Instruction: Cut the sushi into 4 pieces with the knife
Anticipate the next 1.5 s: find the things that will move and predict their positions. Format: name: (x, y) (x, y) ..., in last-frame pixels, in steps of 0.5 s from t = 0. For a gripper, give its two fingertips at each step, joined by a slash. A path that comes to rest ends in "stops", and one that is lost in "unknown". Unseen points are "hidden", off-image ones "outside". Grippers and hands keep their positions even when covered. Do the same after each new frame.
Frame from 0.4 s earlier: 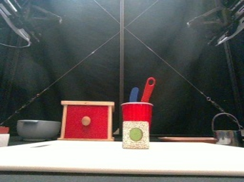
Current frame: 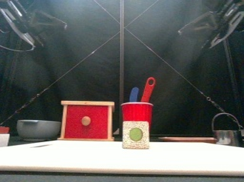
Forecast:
left gripper: (66, 27)/(43, 46) (68, 30)/(45, 49) (67, 34)/(43, 52) (65, 38)/(42, 54)
right gripper: (179, 33)/(201, 49) (154, 51)/(169, 52) (142, 72)/(146, 66) (143, 90)/(149, 90)

